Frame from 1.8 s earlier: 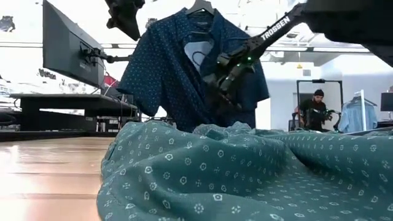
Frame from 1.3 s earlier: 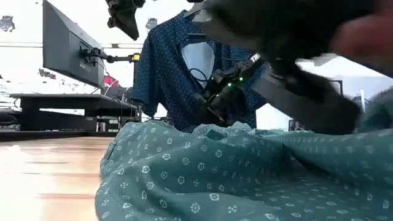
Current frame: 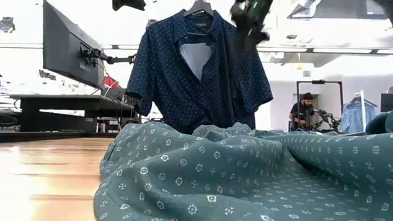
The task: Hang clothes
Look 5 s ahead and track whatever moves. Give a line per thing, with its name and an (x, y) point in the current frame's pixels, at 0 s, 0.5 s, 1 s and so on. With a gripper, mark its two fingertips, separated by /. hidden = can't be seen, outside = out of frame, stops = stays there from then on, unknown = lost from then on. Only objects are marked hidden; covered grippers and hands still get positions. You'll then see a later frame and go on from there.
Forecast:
green patterned shirt: (252, 172) (252, 172) (252, 172) (252, 172) (252, 172) (234, 172) (211, 173) (198, 173) stops
dark gray hanger: (356, 134) (356, 134) (356, 134) (356, 134) (356, 134) (354, 135) (352, 137) (350, 138) (350, 138) (342, 130) (321, 111)
left gripper: (142, 10)/(146, 7) (174, 48)/(178, 45) (206, 85)/(210, 83) (207, 111)/(213, 109) (201, 134)/(208, 132) (182, 109)/(188, 106) (159, 72)/(164, 68) (151, 59)/(155, 55) (164, 83)/(169, 80) (172, 98)/(177, 95) (172, 99)/(176, 96)
right gripper: (242, 53)/(251, 54) (272, 87)/(279, 87) (303, 121)/(308, 120) (307, 134)/(313, 133) (306, 141)/(313, 141) (286, 121)/(292, 121) (261, 94)/(267, 95) (259, 88)/(265, 90) (291, 116)/(297, 116) (309, 128)/(315, 128) (305, 118)/(311, 118)

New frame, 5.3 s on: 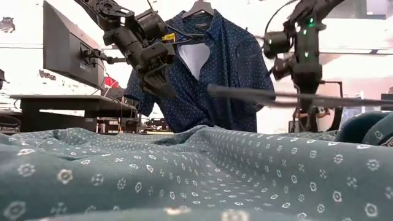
dark gray hanger: (308, 99) (295, 113) (280, 123) (263, 121) stops
left gripper: (172, 99)/(176, 96) (164, 107)/(169, 104) (160, 117)/(165, 114) (171, 130)/(178, 127) (174, 128)/(183, 122) (172, 128)/(181, 123) (171, 127)/(179, 123) (172, 128)/(179, 124) (173, 129)/(181, 124) (171, 131)/(178, 128) (168, 134)/(174, 133)
right gripper: (303, 112)/(308, 112) (289, 119)/(294, 119) (275, 124)/(280, 124) (264, 122)/(268, 122) (265, 123)/(268, 123) (265, 124)/(269, 124) (265, 124)/(269, 124) stops

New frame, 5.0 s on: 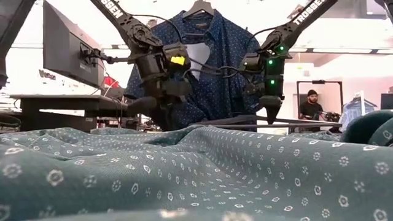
green patterned shirt: (198, 173) (198, 170) (196, 168) (194, 166) (198, 172) (198, 173) (198, 173) (198, 170) (199, 168) (199, 166) (199, 163)
dark gray hanger: (265, 123) (256, 121) (206, 120) (187, 114) hidden hidden hidden hidden hidden (188, 97) (186, 90)
left gripper: (168, 134)/(174, 133) (187, 98)/(192, 96) (191, 95)/(196, 93) (191, 91)/(196, 88) (198, 101)/(205, 95) (168, 108)/(179, 106) (167, 134)/(174, 132) (169, 122)/(175, 120) (171, 110)/(177, 108) (171, 101)/(176, 99) (166, 95)/(171, 93)
right gripper: (268, 125)/(272, 125) (261, 123)/(265, 123) (232, 126)/(236, 126) (211, 128)/(217, 129) (211, 125)/(219, 126) (228, 103)/(238, 105) (235, 110)/(243, 112) (234, 110)/(243, 113) (233, 109)/(243, 113) (230, 112)/(242, 116) (224, 119)/(238, 124)

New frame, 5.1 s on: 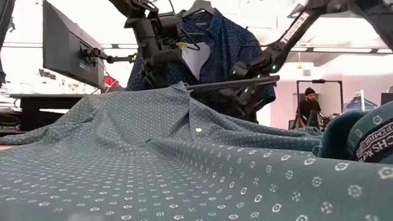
green patterned shirt: (199, 162) (199, 162) (199, 163) (198, 163) (197, 163) (198, 164) (197, 160) (200, 165) (204, 171) stops
dark gray hanger: (186, 88) (186, 90) (186, 91) (182, 99) (174, 105) (168, 110) hidden hidden hidden hidden (177, 133)
left gripper: (165, 93)/(170, 91) (164, 94)/(169, 92) (163, 94)/(169, 92) (161, 95)/(166, 93) (159, 96)/(164, 94) (150, 88)/(157, 86) (147, 80)/(155, 77) (151, 105)/(158, 101) (155, 129)/(162, 127) (158, 135)/(165, 133) (157, 135)/(164, 134)
right gripper: (222, 120)/(237, 126) (217, 118)/(232, 125) (212, 116)/(227, 123) (204, 118)/(219, 125) (197, 124)/(210, 130) (215, 122)/(223, 124) (232, 112)/(237, 113) (236, 111)/(240, 112) (239, 114)/(243, 115) (240, 114)/(245, 115) (243, 115)/(247, 116)

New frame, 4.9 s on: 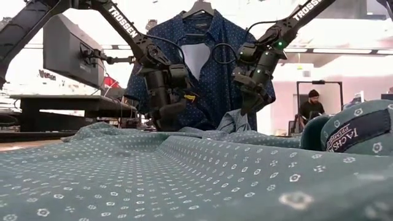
green patterned shirt: (205, 172) (197, 166) (195, 161) (200, 158) (195, 149) (186, 132) (189, 131) (194, 148) (196, 155) stops
dark gray hanger: (178, 133) (173, 117) (171, 109) (173, 104) (175, 83) (176, 52) (178, 39) hidden hidden hidden hidden
left gripper: (160, 136)/(166, 135) (150, 117)/(156, 115) (145, 108)/(151, 107) (148, 105)/(154, 103) (151, 85)/(156, 83) (149, 54)/(155, 52) (150, 38)/(155, 36) (150, 32)/(154, 29) (150, 51)/(156, 48) (151, 88)/(160, 85) (152, 125)/(164, 123)
right gripper: (241, 114)/(245, 115) (251, 116)/(256, 117) (249, 105)/(255, 106) (223, 86)/(229, 87) (199, 54)/(210, 57) (205, 22)/(219, 31) (218, 24)/(223, 38) (221, 35)/(226, 47) (228, 50)/(234, 60) (239, 70)/(245, 76) (249, 89)/(257, 93)

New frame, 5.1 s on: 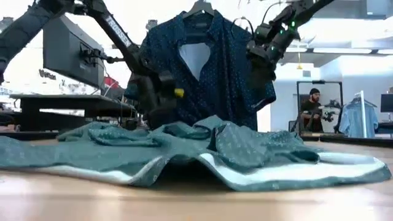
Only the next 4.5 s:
green patterned shirt: (196, 155) (196, 156) (192, 146) (186, 129) (181, 121) (176, 118) (171, 114) (174, 112) (199, 103) (209, 84)
dark gray hanger: hidden hidden (186, 79) (186, 61) (187, 46) (186, 41) (186, 33) (189, 33) (206, 36) (213, 26)
left gripper: (152, 132)/(165, 130) (154, 134)/(162, 133) (157, 102)/(163, 100) (156, 62)/(161, 60) (156, 46)/(161, 43) (157, 39)/(162, 36) (157, 28)/(162, 25) (159, 28)/(164, 26) (142, 42)/(150, 39) (148, 17)/(155, 12)
right gripper: (251, 93)/(259, 96) (251, 94)/(259, 97) (244, 72)/(255, 80) (227, 41)/(234, 56) (218, 32)/(222, 47) (217, 33)/(224, 47) (218, 34)/(226, 46) (217, 33)/(222, 37) (225, 34)/(229, 37) (231, 24)/(234, 27)

